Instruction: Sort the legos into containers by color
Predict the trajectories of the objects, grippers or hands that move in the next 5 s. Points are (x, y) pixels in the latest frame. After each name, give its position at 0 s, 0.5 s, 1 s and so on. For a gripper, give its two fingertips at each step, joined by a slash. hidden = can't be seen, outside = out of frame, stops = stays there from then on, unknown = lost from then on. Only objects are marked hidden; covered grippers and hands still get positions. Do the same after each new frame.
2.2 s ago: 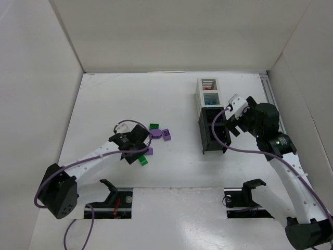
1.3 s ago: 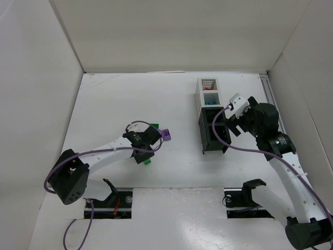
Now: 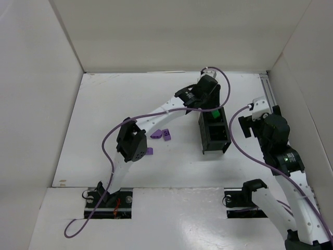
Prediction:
robot's left gripper: (209, 104)/(218, 105) (191, 111)/(210, 111) (128, 155)/(143, 142) (116, 158)/(127, 141) (112, 159)/(123, 142) stops
robot's right gripper: (249, 121)/(271, 115) (240, 120)/(260, 109) (178, 150)/(176, 133) (142, 156)/(138, 146) (136, 155)/(133, 148) (137, 156)/(134, 149) (133, 153)/(133, 152) (137, 152)/(137, 152) (138, 158)/(138, 145) (135, 156)/(138, 147) (136, 151)/(137, 148)

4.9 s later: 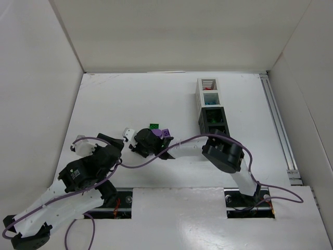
robot's left gripper: (111, 157)/(121, 140) (109, 157)/(119, 140) (111, 152)/(122, 136) (134, 131)/(150, 119) (144, 121)/(160, 115) (147, 123)/(161, 118) (149, 127)/(161, 122) (152, 126)/(159, 123) (161, 117)/(169, 115) (205, 103)/(215, 102) (206, 109)/(222, 109)
robot's right gripper: (136, 151)/(137, 148) (140, 152)/(141, 150) (155, 134)/(156, 131) (218, 106)/(220, 104) (218, 115)/(220, 112) (214, 120)/(224, 106) (215, 118)/(226, 104) (216, 117)/(227, 104) (228, 114)/(244, 101) (241, 117)/(262, 108) (240, 120)/(260, 110)

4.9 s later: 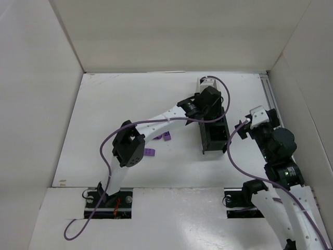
small purple lego brick: (166, 135) (166, 135) (166, 135) hidden hidden (180, 119) hidden hidden hidden hidden (214, 139)
robot's left gripper: (208, 110)/(219, 110) (189, 112)/(209, 110) (135, 150)/(150, 140) (134, 154)/(150, 144) (132, 153)/(147, 142) (132, 154)/(148, 143) (141, 149)/(157, 139) (146, 142)/(162, 132) (149, 139)/(164, 129) (153, 136)/(159, 132) (181, 126)/(188, 124)
robot's right gripper: (240, 119)/(262, 109) (230, 122)/(248, 108) (182, 148)/(186, 130) (166, 146)/(174, 132) (164, 137)/(168, 133) (178, 126)/(182, 120) (216, 128)/(221, 123) (215, 136)/(225, 124) (216, 137)/(228, 123) (218, 136)/(230, 123) (233, 135)/(252, 123)

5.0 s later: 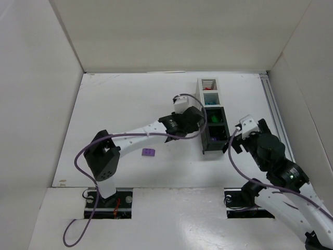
rectangular purple lego: (148, 152) (148, 152) (148, 152) hidden (148, 152) hidden (147, 152) hidden (187, 119) hidden hidden
robot's left gripper: (186, 126)/(193, 124) (217, 116)/(225, 116) (213, 123)/(231, 126) (165, 132)/(185, 127) (134, 157)/(149, 145) (120, 161)/(137, 150) (119, 160)/(135, 148) (123, 158)/(137, 144) (127, 155)/(141, 141) (140, 148)/(156, 138) (144, 141)/(161, 131)
robot's right gripper: (235, 135)/(255, 124) (253, 137)/(277, 131) (253, 137)/(276, 132) (216, 138)/(229, 121) (167, 158)/(165, 140) (150, 160)/(146, 144) (147, 158)/(145, 144) (151, 154)/(151, 148) (182, 124)/(185, 117) (216, 130)/(220, 124) (218, 133)/(232, 118)

